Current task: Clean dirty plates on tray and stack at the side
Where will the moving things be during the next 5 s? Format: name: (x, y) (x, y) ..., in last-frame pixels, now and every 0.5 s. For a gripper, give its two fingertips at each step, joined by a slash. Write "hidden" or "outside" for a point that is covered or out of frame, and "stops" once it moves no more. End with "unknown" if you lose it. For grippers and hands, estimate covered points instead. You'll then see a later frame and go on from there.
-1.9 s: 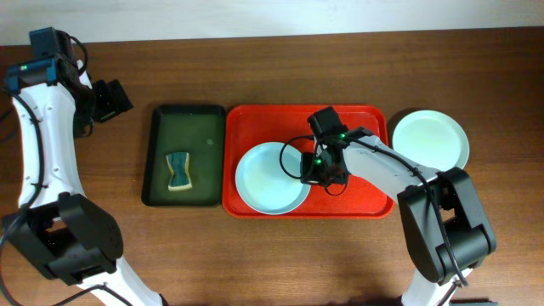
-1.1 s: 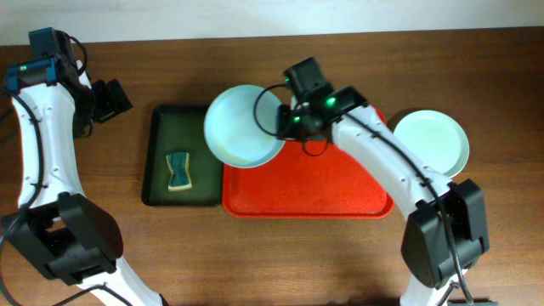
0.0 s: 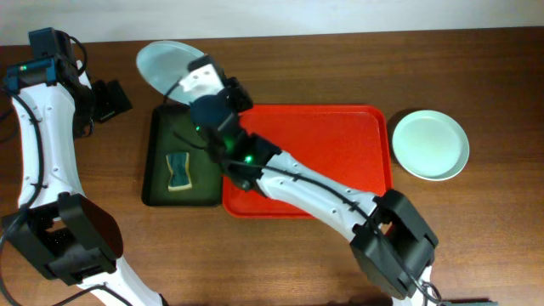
light blue plate: (173, 73) (172, 69) (173, 76) (174, 83) (201, 96) (242, 106) (306, 115) (386, 132) (434, 150) (430, 145) (431, 144)
robot's right gripper: (218, 70)/(218, 70) (203, 62)/(203, 62) (207, 72)/(207, 72) (210, 77)/(211, 77) (248, 90)/(248, 90) (271, 113)/(271, 113) (347, 120)/(347, 120) (429, 149)/(429, 149) (470, 172)/(470, 172) (455, 170)/(472, 183) (401, 178)/(429, 191)

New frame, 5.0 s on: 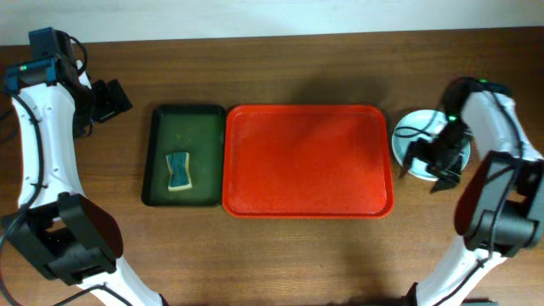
robot's right gripper: (401, 178)/(429, 191) (339, 176)/(376, 174) (334, 153)/(369, 150) (371, 115)/(421, 108) (450, 240)/(525, 221) (416, 227)/(477, 216) (387, 176)/(437, 167) (378, 186)/(421, 181) stops

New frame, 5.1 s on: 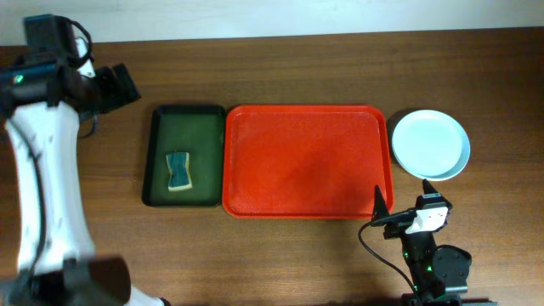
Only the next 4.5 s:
robot's left gripper: (86, 112)/(132, 91) (57, 129)/(121, 111) (53, 262)/(122, 244) (98, 262)/(153, 248) (92, 194)/(147, 190) (125, 189)/(170, 184) (130, 196)/(177, 192) stops

